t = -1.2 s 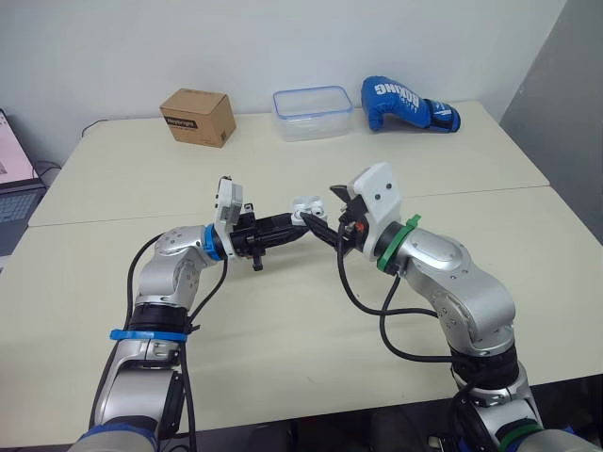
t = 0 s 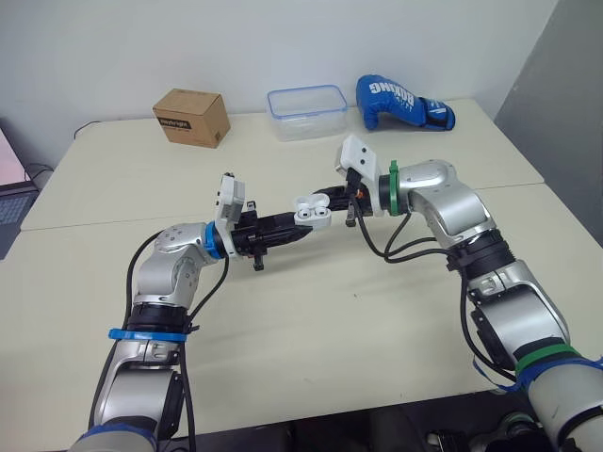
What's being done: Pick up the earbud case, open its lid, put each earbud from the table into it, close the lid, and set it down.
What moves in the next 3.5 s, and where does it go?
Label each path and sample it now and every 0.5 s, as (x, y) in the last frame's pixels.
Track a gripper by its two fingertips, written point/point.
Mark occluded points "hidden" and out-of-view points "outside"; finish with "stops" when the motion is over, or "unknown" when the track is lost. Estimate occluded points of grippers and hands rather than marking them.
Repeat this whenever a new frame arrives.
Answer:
white earbud case: (312, 212) (312, 215) (311, 223) (307, 224) (310, 246) (315, 262) (310, 262) (306, 261)
left gripper: (313, 228)/(309, 218) (313, 229)/(309, 219) (311, 232)/(308, 222) (308, 233)/(304, 224) (311, 252)/(308, 249) (316, 266)/(313, 267) (313, 266)/(311, 268) (282, 270)/(280, 272)
right gripper: (310, 198)/(311, 194) (304, 200)/(305, 196) (307, 205)/(308, 201) (321, 207)/(322, 204) (365, 223)/(366, 219) (383, 242)/(383, 238) (383, 249)/(384, 245) (379, 250)/(380, 247)

